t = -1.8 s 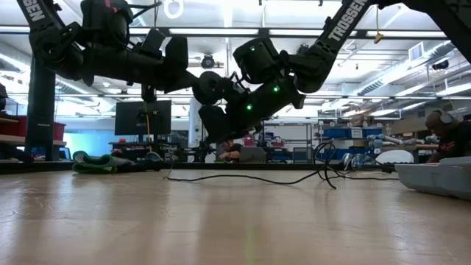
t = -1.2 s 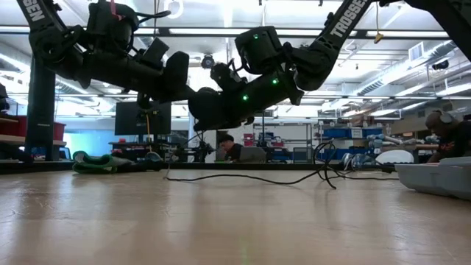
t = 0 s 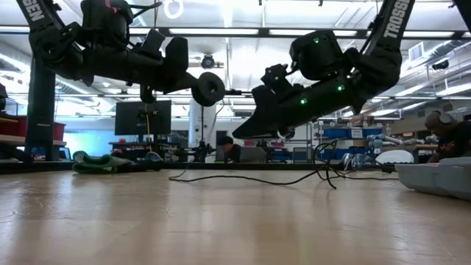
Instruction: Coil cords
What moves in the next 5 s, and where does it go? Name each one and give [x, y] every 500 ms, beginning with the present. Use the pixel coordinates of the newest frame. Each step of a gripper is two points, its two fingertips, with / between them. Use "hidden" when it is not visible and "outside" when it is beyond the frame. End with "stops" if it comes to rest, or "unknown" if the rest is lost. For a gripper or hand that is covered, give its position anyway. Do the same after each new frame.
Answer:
black spool: [208, 88] [208, 87] [209, 85] [209, 84] [215, 86] [218, 95] [218, 110] [220, 104] [224, 94] [226, 87] [227, 86]
robot's left gripper: [199, 83]/[199, 83] [199, 81]/[199, 81] [199, 79]/[199, 79] [199, 78]/[199, 78] [201, 75]/[201, 75] [211, 91]/[211, 91] [211, 100]/[211, 100] [212, 103]/[212, 103] [216, 86]/[216, 86] [216, 85]/[216, 85] [219, 76]/[219, 76]
robot's right gripper: [234, 135]/[238, 136] [222, 105]/[228, 106] [208, 121]/[212, 122] [211, 120]/[214, 121] [209, 124]/[209, 124] [196, 117]/[196, 117] [206, 120]/[206, 120] [214, 114]/[214, 114] [215, 115]/[215, 115] [210, 107]/[210, 107] [218, 116]/[218, 116]

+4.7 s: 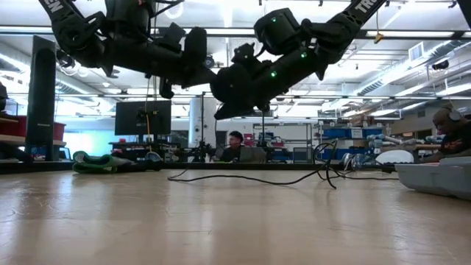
black spool: [227, 84] [226, 87] [225, 89] [222, 106] [219, 115] [219, 116] [219, 116] [220, 109] [224, 93] [222, 97] [220, 101]
robot's left gripper: [217, 79]/[217, 79] [218, 77]/[218, 77] [216, 86]/[216, 86] [211, 102]/[211, 102] [209, 108]/[209, 108] [210, 109]/[210, 109] [209, 110]/[209, 110] [212, 100]/[212, 100] [213, 90]/[213, 90] [209, 99]/[209, 99] [209, 99]/[209, 99]
robot's right gripper: [216, 118]/[216, 118] [217, 115]/[217, 115] [210, 102]/[210, 102] [209, 99]/[209, 99] [226, 102]/[226, 102] [237, 117]/[237, 117] [254, 133]/[254, 133] [292, 122]/[292, 122] [250, 143]/[251, 143] [227, 155]/[231, 153] [226, 153]/[229, 151]

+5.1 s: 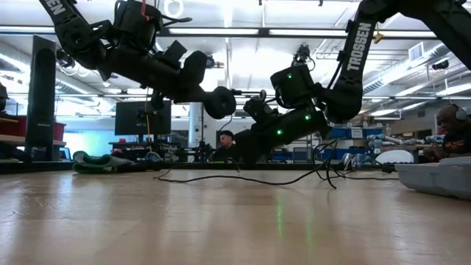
black spool: [219, 102] [217, 108] [214, 113] [212, 117] [210, 119] [210, 116] [213, 114] [217, 115] [216, 109] [213, 111] [216, 123]
robot's left gripper: [209, 99]/[209, 99] [211, 97]/[211, 97] [205, 107]/[205, 107] [203, 106]/[203, 106] [196, 113]/[196, 113] [204, 112]/[204, 112] [204, 120]/[204, 120] [210, 106]/[210, 106] [210, 111]/[210, 111] [206, 117]/[206, 117] [206, 117]/[206, 117]
robot's right gripper: [226, 153]/[229, 151] [222, 153]/[222, 153] [198, 140]/[199, 140] [197, 147]/[197, 147] [195, 151]/[195, 151] [194, 149]/[194, 149] [192, 137]/[192, 137] [198, 146]/[198, 146] [200, 142]/[200, 142] [200, 135]/[200, 135] [207, 126]/[207, 126]

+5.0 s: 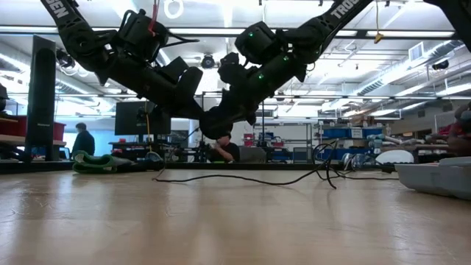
black spool: [216, 123] [222, 110] [224, 104] [227, 99] [224, 99] [220, 105] [219, 111] [219, 113] [221, 110] [219, 107] [201, 101]
thin black cord: [266, 166] [268, 167] [268, 166] [267, 165] [267, 165] [267, 164] [269, 164] [272, 163] [274, 165] [277, 166] [284, 163]
robot's left gripper: [206, 117]/[206, 117] [212, 106]/[212, 106] [216, 98]/[216, 98] [214, 101]/[214, 101] [209, 109]/[209, 109] [208, 112]/[208, 112] [205, 119]/[205, 119] [208, 119]/[208, 119] [212, 112]/[212, 112] [210, 112]/[210, 112] [192, 105]/[192, 105]
robot's right gripper: [207, 126]/[207, 126] [223, 142]/[223, 143] [224, 146]/[224, 146] [212, 132]/[212, 133] [212, 133]/[212, 133] [210, 128]/[210, 128] [213, 106]/[213, 106] [236, 107]/[237, 107] [247, 126]/[248, 126] [253, 155]/[256, 155] [265, 163]/[266, 166]

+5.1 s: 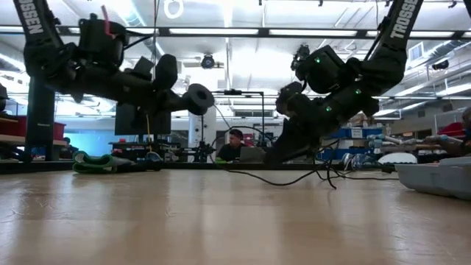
black spool: [198, 99] [185, 107] [186, 104] [187, 101] [188, 100] [191, 93] [191, 93] [197, 96] [203, 99] [202, 122] [205, 134]
thin black cord: [286, 162] [283, 163] [282, 166] [281, 169] [281, 168] [283, 168] [283, 168] [278, 169] [274, 169] [272, 168] [274, 164]
robot's left gripper: [188, 106]/[188, 106] [176, 112]/[176, 112] [177, 112]/[177, 112] [178, 107]/[178, 107] [179, 107]/[179, 107] [183, 100]/[183, 100] [183, 99]/[183, 99] [183, 103]/[183, 103] [193, 104]/[193, 104] [191, 124]/[191, 124] [193, 134]/[193, 134]
robot's right gripper: [263, 160]/[263, 163] [260, 152]/[261, 155] [250, 135]/[251, 138] [242, 124]/[245, 124] [209, 147]/[216, 147] [208, 155]/[215, 152] [213, 155]/[214, 155] [201, 156]/[202, 156] [184, 159]/[184, 159] [177, 137]/[177, 137] [199, 113]/[199, 113]

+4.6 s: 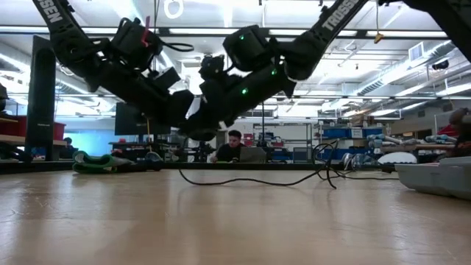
black spool: [201, 127] [206, 135] [210, 135] [217, 125] [216, 119] [211, 116] [206, 113] [206, 110] [192, 122] [185, 119] [185, 116]
thin black cord: [272, 168] [274, 163] [274, 160] [274, 158] [277, 158] [281, 159] [285, 160] [277, 167] [292, 166] [296, 169] [296, 169]
robot's left gripper: [190, 128]/[190, 128] [193, 135]/[193, 135] [197, 136]/[197, 136] [207, 125]/[207, 125] [207, 125]/[207, 125] [204, 129]/[204, 129] [195, 122]/[195, 122] [195, 107]/[195, 107] [180, 121]/[180, 121] [172, 117]/[172, 117] [173, 115]/[173, 115]
robot's right gripper: [181, 131]/[181, 131] [200, 107]/[200, 107] [195, 92]/[195, 92] [193, 89]/[193, 89] [190, 75]/[190, 75] [204, 92]/[204, 92] [236, 123]/[236, 123] [209, 145]/[209, 145] [221, 141]/[224, 141] [260, 149]/[263, 150] [234, 157]/[237, 156]

